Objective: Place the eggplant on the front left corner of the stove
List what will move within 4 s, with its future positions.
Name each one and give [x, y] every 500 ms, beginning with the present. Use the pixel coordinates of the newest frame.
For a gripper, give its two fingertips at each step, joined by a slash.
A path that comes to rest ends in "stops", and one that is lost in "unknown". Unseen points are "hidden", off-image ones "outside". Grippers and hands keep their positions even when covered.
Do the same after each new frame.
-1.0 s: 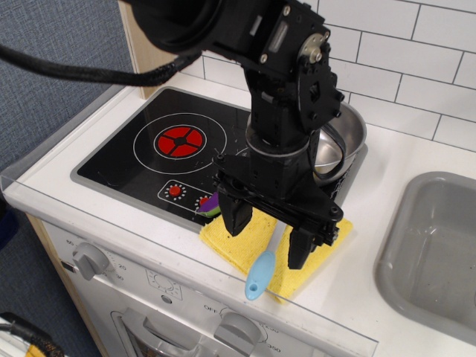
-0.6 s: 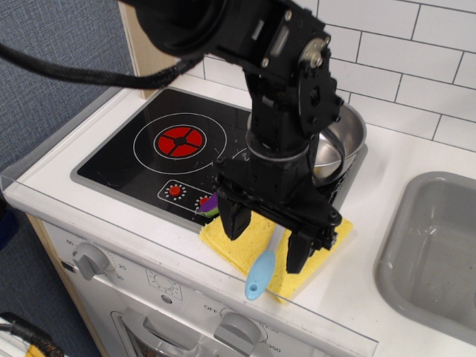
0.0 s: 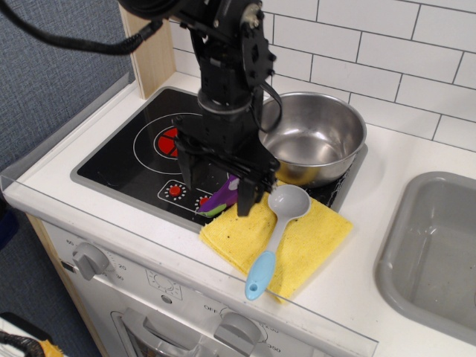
purple toy eggplant: [225, 193] [227, 191] [228, 186] [218, 182] [178, 163] [112, 170] [90, 165] [85, 168] [86, 167]
black robot gripper: [190, 187]/[243, 216] [205, 190]/[248, 213] [210, 187]/[251, 208] [203, 184]/[239, 199] [165, 161]/[203, 178] [99, 173]/[133, 185] [80, 167]/[112, 180] [70, 168]/[107, 184] [60, 141]/[107, 158]

